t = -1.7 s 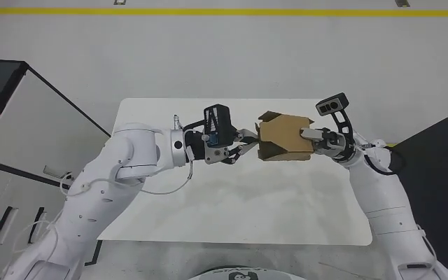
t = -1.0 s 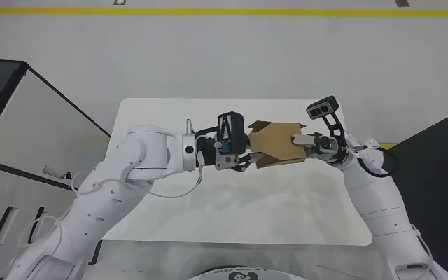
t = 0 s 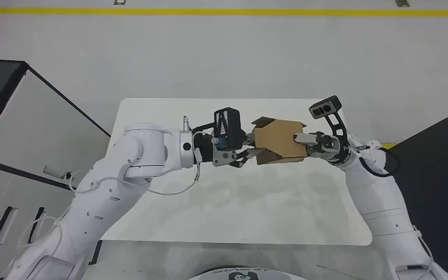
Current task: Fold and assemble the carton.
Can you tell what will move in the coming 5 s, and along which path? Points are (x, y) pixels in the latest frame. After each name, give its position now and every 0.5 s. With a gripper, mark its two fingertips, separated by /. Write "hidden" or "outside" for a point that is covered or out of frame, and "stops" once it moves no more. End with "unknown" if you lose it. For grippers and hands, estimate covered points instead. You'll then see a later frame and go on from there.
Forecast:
brown cardboard carton: (279, 141) (285, 138) (288, 132) (285, 127) (283, 131) (283, 133) (278, 139) (271, 145) (272, 145) (277, 139) (281, 136)
robot's left gripper: (269, 145)/(269, 145) (264, 143)/(264, 143) (262, 142)/(262, 143) (263, 143)/(263, 143) (267, 143)/(267, 143) (260, 137)/(260, 138) (255, 136)/(255, 136) (262, 144)/(262, 144) (259, 139)/(259, 140) (261, 143)/(261, 143) (265, 144)/(265, 144)
robot's right gripper: (290, 139)/(290, 139) (296, 137)/(296, 137) (299, 133)/(298, 133) (295, 121)/(294, 121) (293, 132)/(292, 132) (294, 133)/(293, 133) (284, 139)/(284, 140) (272, 146)/(272, 146) (283, 138)/(283, 138) (291, 131)/(291, 131) (290, 136)/(290, 136)

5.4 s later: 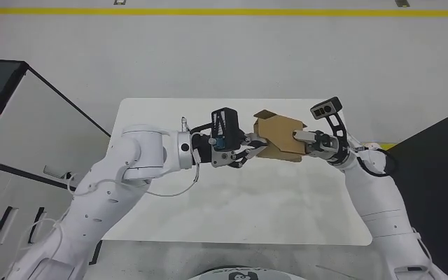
robot's left gripper: (268, 145)/(268, 145) (270, 146)/(270, 146) (270, 147)/(270, 148) (270, 150)/(270, 151) (269, 151)/(269, 152) (269, 149)/(269, 150) (269, 147)/(269, 148) (271, 147)/(271, 147) (272, 147)/(273, 148) (263, 134)/(263, 134) (254, 125)/(255, 126)

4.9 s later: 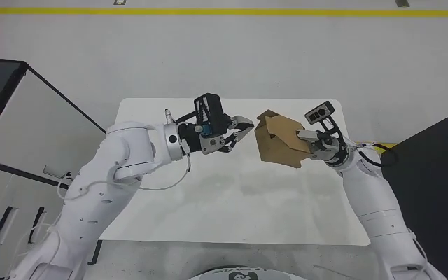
brown cardboard carton: (282, 140) (281, 142) (280, 147) (280, 149) (280, 149) (279, 149) (278, 147) (278, 147) (276, 146) (278, 148) (280, 150)
robot's left gripper: (254, 125)/(255, 126) (249, 118)/(250, 118) (253, 118)/(253, 118) (265, 127)/(266, 128) (269, 132)/(269, 132) (270, 134)/(270, 135) (268, 133)/(268, 133) (268, 135)/(268, 135) (254, 122)/(255, 123) (265, 131)/(265, 132) (269, 134)/(269, 134)
robot's right gripper: (293, 136)/(293, 136) (291, 136)/(291, 136) (291, 139)/(291, 140) (288, 141)/(288, 141) (289, 139)/(288, 139) (286, 141)/(285, 142) (283, 137)/(283, 138) (282, 137)/(282, 138) (284, 136)/(284, 136) (285, 139)/(285, 139) (286, 140)/(286, 140)

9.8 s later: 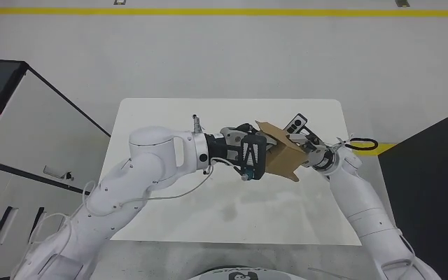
robot's left gripper: (275, 140)/(275, 140) (275, 139)/(275, 140) (275, 137)/(275, 138) (274, 136)/(274, 137) (271, 130)/(271, 131) (275, 140)/(275, 140) (278, 142)/(278, 143) stops

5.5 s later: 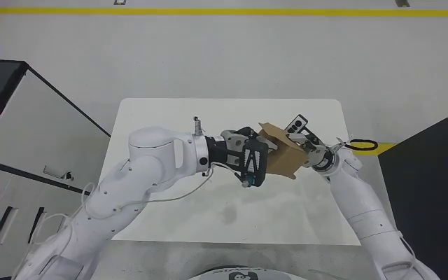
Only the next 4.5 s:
robot's left gripper: (276, 144)/(276, 144) (268, 131)/(268, 131) (249, 109)/(250, 110) (265, 122)/(265, 122) (268, 128)/(268, 129) (272, 137)/(272, 138) (271, 134)/(271, 135) (271, 134)/(271, 135) (270, 138)/(270, 139) (273, 138)/(273, 139)
robot's right gripper: (285, 140)/(284, 140) (290, 134)/(289, 134) (283, 134)/(283, 134) (283, 135)/(283, 136) (292, 131)/(291, 132) (286, 135)/(286, 136) (287, 137)/(286, 137) (285, 135)/(285, 135) (286, 132)/(285, 133) (289, 134)/(288, 134)

